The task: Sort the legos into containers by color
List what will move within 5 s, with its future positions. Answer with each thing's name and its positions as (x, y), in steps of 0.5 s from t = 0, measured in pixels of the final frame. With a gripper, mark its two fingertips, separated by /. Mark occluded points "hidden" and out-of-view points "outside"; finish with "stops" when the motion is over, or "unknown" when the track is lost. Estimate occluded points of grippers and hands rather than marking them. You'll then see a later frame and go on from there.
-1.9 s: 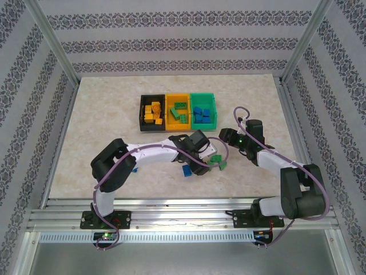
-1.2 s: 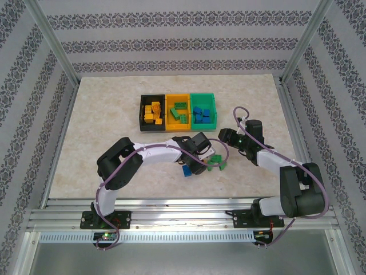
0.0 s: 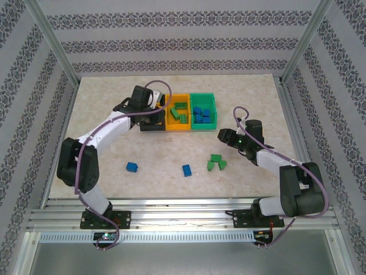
robot's left gripper: (155, 113)/(162, 115) (142, 105)/(149, 106) (141, 113)/(151, 114) (137, 121)/(148, 122) (140, 122)/(151, 123) (142, 126)/(152, 126) (142, 126)/(152, 127) (143, 125)/(153, 126) (144, 126)/(153, 126) (145, 130)/(154, 130) (142, 126)/(151, 126)
robot's right gripper: (219, 133)/(226, 136) (219, 133)/(226, 136) (219, 133)/(226, 136) (213, 136)/(220, 138) (188, 162)/(196, 160) (179, 169)/(188, 166) (181, 167)/(190, 163) (181, 169)/(190, 166) (182, 169)/(187, 167) (197, 132)/(202, 132) (203, 107)/(208, 109)

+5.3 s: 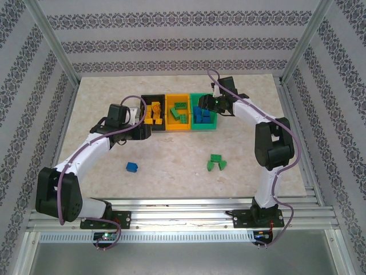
blue lego brick: (132, 167) (132, 167) (132, 167) (133, 168) hidden hidden hidden hidden (204, 106) hidden hidden
robot's left gripper: (138, 131)/(149, 131) (131, 145)/(142, 144) (126, 159)/(138, 158) (129, 169)/(138, 168) (136, 157)/(143, 155) (168, 117)/(174, 117) (194, 94)/(200, 95) (196, 104)/(208, 106) (192, 108)/(203, 111) (180, 126)/(190, 130) (170, 143)/(181, 146)
robot's right gripper: (201, 104)/(209, 106) (204, 115)/(213, 116) (206, 132)/(215, 131) (207, 131)/(216, 130) (207, 129)/(216, 129) (219, 139)/(228, 140) (220, 146)/(229, 148) (216, 156)/(226, 158) (220, 164)/(230, 166) (216, 162)/(222, 162) (202, 133)/(208, 134)

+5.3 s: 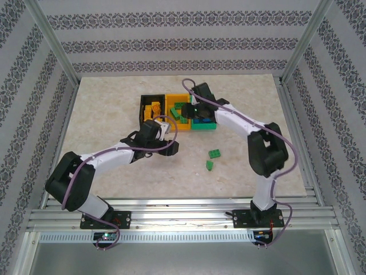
small green lego brick: (209, 166) (209, 166) (209, 166) hidden hidden hidden hidden hidden hidden (180, 116) (179, 116)
robot's left gripper: (166, 143)/(177, 146) (164, 144)/(175, 147) (175, 152)/(185, 156) (195, 158)/(204, 164) (206, 161)/(216, 168) (206, 164)/(213, 168) (195, 152)/(200, 155) (173, 109)/(180, 110) (166, 109)/(179, 112) (161, 111)/(174, 114) (160, 116)/(173, 120)
robot's right gripper: (184, 112)/(189, 113) (179, 105)/(187, 105) (199, 115)/(207, 115) (223, 133)/(231, 135) (223, 134)/(230, 136) (221, 133)/(229, 135) (220, 134)/(228, 136) (214, 144)/(221, 145) (212, 151)/(222, 152) (206, 154)/(218, 153) (206, 153)/(214, 152)

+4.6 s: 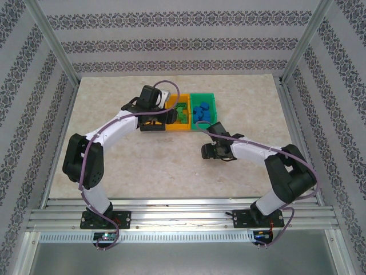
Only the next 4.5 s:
robot's left gripper: (160, 112)/(174, 115) (159, 118)/(172, 121) (155, 124)/(169, 127) (151, 131)/(165, 133) (133, 130)/(152, 131) (104, 136)/(125, 132) (99, 128)/(120, 125) (104, 133)/(124, 132) (106, 125)/(126, 125) (107, 127)/(127, 127)
robot's right gripper: (206, 153)/(217, 153) (206, 153)/(214, 152) (196, 135)/(203, 134) (177, 104)/(186, 104) (181, 111)/(193, 111) (235, 119)/(255, 121) (251, 133)/(272, 138) (242, 132)/(262, 133) (238, 125)/(258, 126) (238, 124)/(258, 125)

